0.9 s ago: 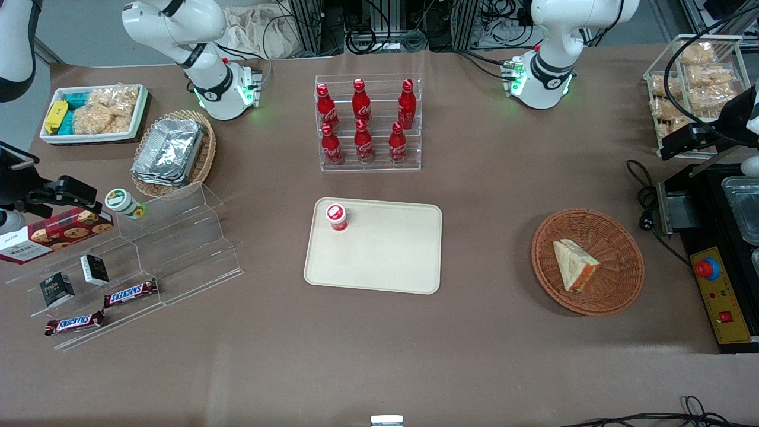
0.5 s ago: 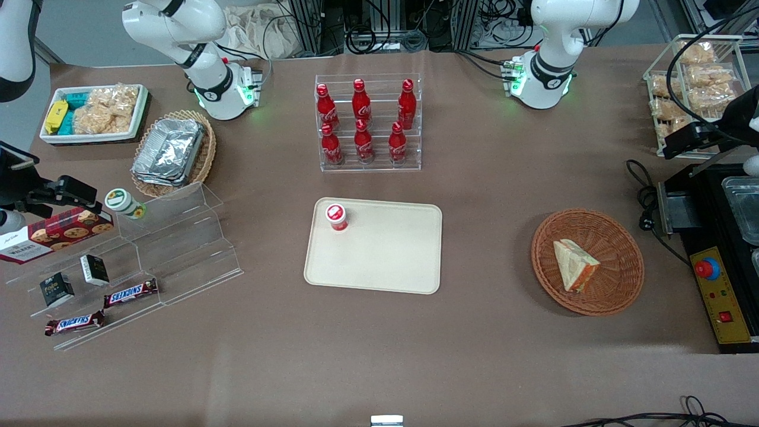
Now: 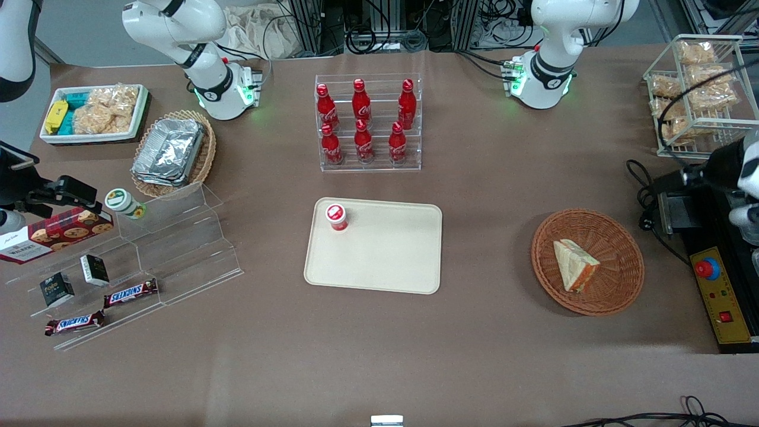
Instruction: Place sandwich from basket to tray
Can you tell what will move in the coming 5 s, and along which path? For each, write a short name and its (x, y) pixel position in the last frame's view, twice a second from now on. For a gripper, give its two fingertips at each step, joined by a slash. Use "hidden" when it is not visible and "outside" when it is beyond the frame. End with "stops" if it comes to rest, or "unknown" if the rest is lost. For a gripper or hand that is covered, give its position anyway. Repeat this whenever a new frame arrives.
triangular sandwich: (575, 264) (575, 264) (576, 264) (580, 264) (583, 261) (577, 210) (518, 166) hidden hidden hidden (413, 242)
gripper: (654, 195)/(695, 187) (612, 249)/(647, 241) (579, 272)/(611, 266) (570, 272)/(594, 268) (589, 269)/(596, 268) (600, 214)/(608, 212) (519, 165)/(527, 164) (430, 215)/(436, 213) (406, 240)/(412, 239) (404, 251)/(418, 246) (398, 258)/(431, 243)

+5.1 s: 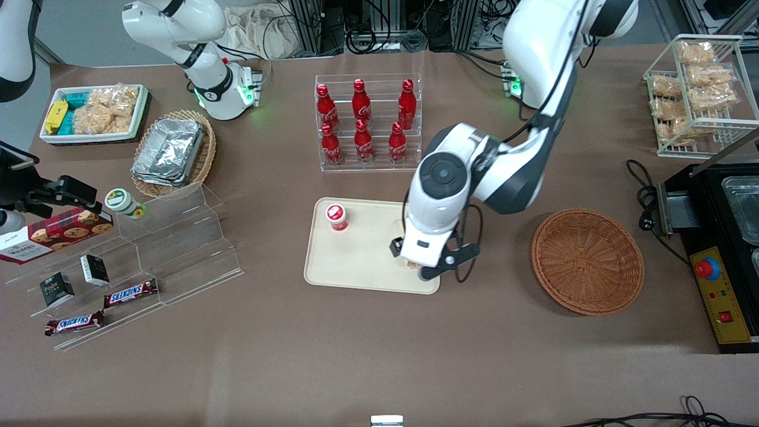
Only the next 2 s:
gripper: (408, 258)/(441, 241) (494, 259)/(527, 234) (596, 251)/(633, 229) (657, 212)/(702, 202) (660, 182)/(704, 174)

